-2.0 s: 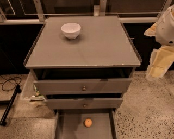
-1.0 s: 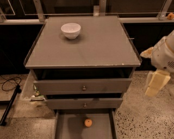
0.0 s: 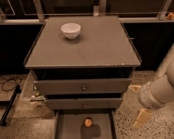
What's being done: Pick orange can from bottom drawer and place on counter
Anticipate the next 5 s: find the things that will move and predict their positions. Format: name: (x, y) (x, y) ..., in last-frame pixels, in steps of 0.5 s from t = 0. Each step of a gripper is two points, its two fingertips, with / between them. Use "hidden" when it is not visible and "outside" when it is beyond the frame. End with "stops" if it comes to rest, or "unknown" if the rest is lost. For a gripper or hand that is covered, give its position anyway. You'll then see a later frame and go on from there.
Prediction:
robot gripper: (128, 87)/(134, 129) (125, 90)/(130, 131) (122, 94)/(126, 134) (116, 102)/(118, 138) (113, 108)/(114, 138) (111, 111)/(111, 138) (109, 112)/(110, 138) (107, 110)/(107, 138) (108, 109)/(107, 136) (108, 108)/(106, 135) (104, 111)/(102, 136)

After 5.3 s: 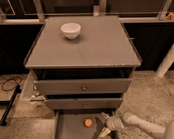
robot gripper: (102, 113)/(99, 137) (98, 113)/(96, 137) (95, 113)/(92, 135) (95, 112)/(92, 134) (94, 113)/(90, 134) (91, 113)/(88, 135) (89, 114)/(86, 133) (88, 115)/(86, 131) (87, 116)/(86, 130) (87, 118)/(85, 128) (88, 118)/(86, 128)

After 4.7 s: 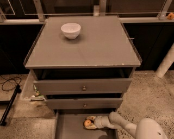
orange: (88, 123) (89, 124) (91, 124) (95, 124) (100, 123) (104, 119) (108, 116) (110, 114) (113, 111) (116, 101) (118, 94)
robot gripper: (87, 118)/(85, 127) (88, 119)/(87, 128) (89, 119)/(89, 129) (94, 118)/(93, 129) (99, 116)/(98, 128) (103, 113)/(101, 125) (107, 109)/(105, 121) (108, 107)/(107, 120) (111, 103)/(110, 118) (113, 93)/(113, 108) (115, 86)/(115, 102)

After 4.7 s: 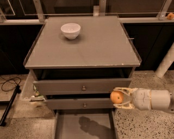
orange: (117, 97) (119, 92) (120, 88) (117, 74) (115, 64) (113, 55) (108, 47) (103, 42) (102, 44) (101, 43) (99, 43)
robot gripper: (114, 89)/(114, 105) (115, 84)/(116, 101) (115, 80)/(116, 96) (112, 66)/(114, 84) (110, 55)/(112, 74) (107, 46)/(110, 65) (102, 38)/(105, 56) (99, 34)/(101, 50) (98, 35)/(99, 50) (97, 35)/(97, 49) (97, 35)/(96, 48)

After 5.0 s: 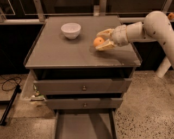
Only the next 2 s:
orange: (99, 43) (100, 43) (101, 44) (101, 44) (102, 46)
robot gripper: (97, 35)/(96, 48) (97, 36)/(96, 48) (98, 37)/(96, 49) (99, 38)/(97, 50) (100, 40)/(98, 54)

